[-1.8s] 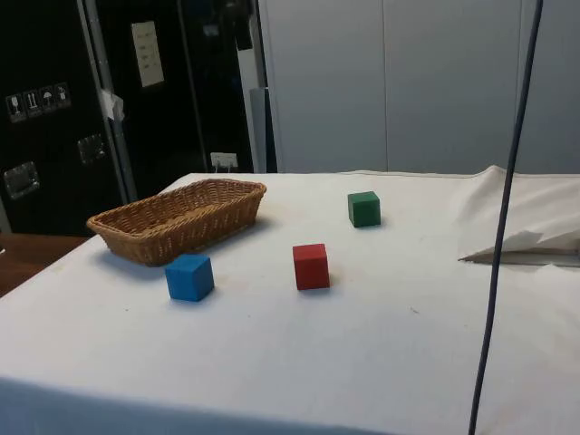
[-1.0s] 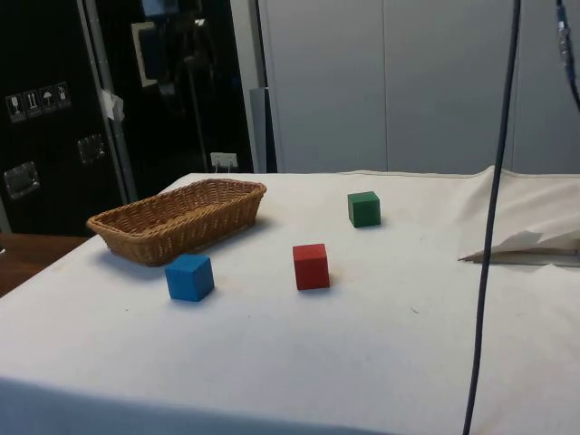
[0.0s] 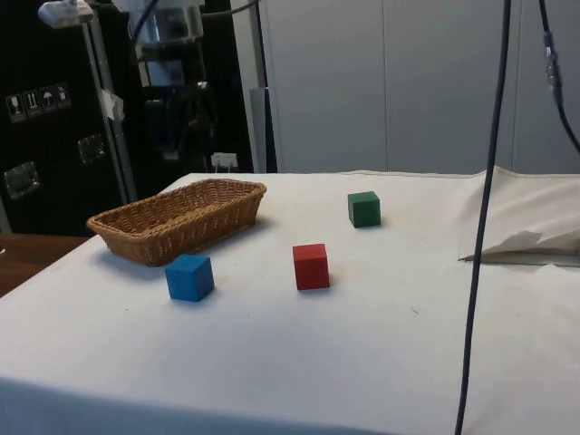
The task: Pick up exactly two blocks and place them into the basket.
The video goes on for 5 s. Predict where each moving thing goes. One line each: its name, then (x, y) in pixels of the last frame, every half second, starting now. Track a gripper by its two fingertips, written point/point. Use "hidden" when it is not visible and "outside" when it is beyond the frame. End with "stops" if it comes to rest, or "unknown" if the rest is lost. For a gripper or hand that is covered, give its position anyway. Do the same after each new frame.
blue cube: (189, 277) (189, 277) (189, 277) (189, 277) (189, 277) (188, 280) (185, 278) (182, 263) (173, 239) (153, 211) (140, 185)
black robot gripper: (172, 172)/(206, 157) (169, 193)/(200, 172) (167, 219)/(199, 199) (165, 245)/(198, 226) (166, 271)/(198, 250) (172, 280)/(194, 262) (173, 282)/(191, 266) (171, 267)/(187, 251) (162, 242)/(179, 227) (142, 213)/(159, 199) (128, 187)/(147, 174)

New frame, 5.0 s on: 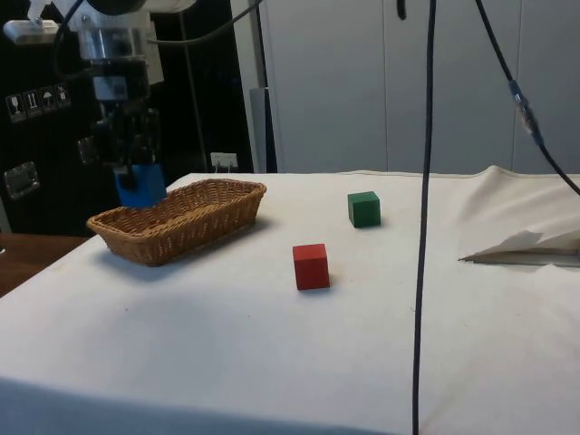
blue cube: (140, 185) (142, 185) (150, 191) (157, 207) (160, 217) (162, 221) stops
black robot gripper: (128, 187)/(147, 174) (129, 187)/(148, 174) (138, 193)/(156, 180) (146, 209)/(163, 195) (144, 210)/(166, 196) (138, 200)/(169, 185) (136, 183)/(171, 169) (139, 157)/(173, 147) (148, 146)/(181, 139) (158, 153)/(190, 144) (175, 154)/(204, 144)

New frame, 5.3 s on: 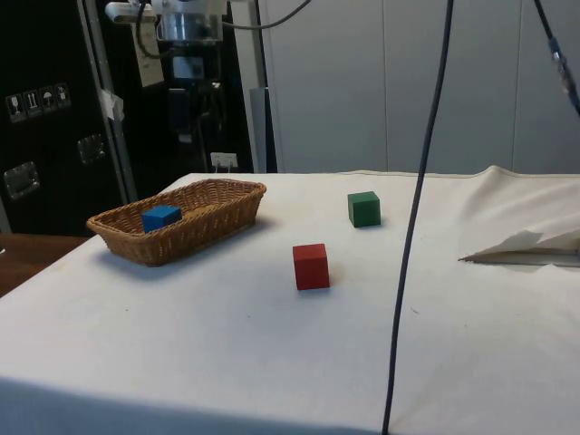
black robot gripper: (187, 154)/(213, 143) (214, 156)/(236, 143) (235, 165)/(253, 152) (255, 179)/(270, 164) (270, 193)/(284, 177) (281, 212)/(292, 193) (289, 226)/(300, 205) (297, 238)/(306, 216) (299, 255)/(309, 231) (303, 268)/(312, 243) (304, 271)/(311, 249)

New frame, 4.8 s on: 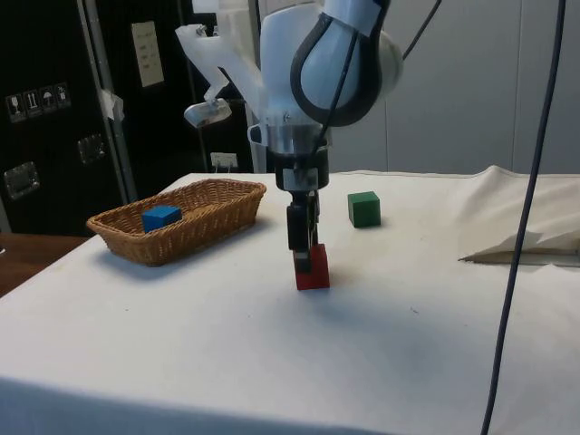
red cube: (311, 266) (310, 268) (299, 249) (273, 219) (240, 196) (213, 182) (192, 177) (193, 178) (204, 184) (210, 193) (211, 201)
black robot gripper: (304, 270)/(312, 245) (305, 273)/(311, 256) (295, 253)/(300, 237) (267, 222)/(276, 207) (233, 198)/(243, 184) (206, 184)/(217, 171) (184, 179)/(197, 166) (184, 179)/(198, 167) (196, 187)/(209, 175) (202, 196)/(215, 184) (201, 201)/(218, 185)

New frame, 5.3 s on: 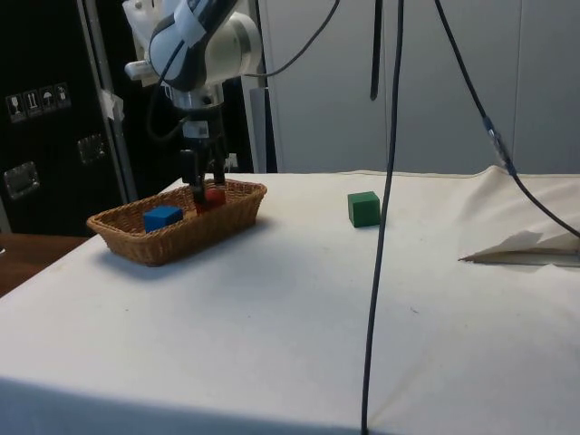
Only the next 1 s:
black robot gripper: (199, 201)/(220, 183) (197, 188)/(220, 172) (192, 166)/(219, 154)

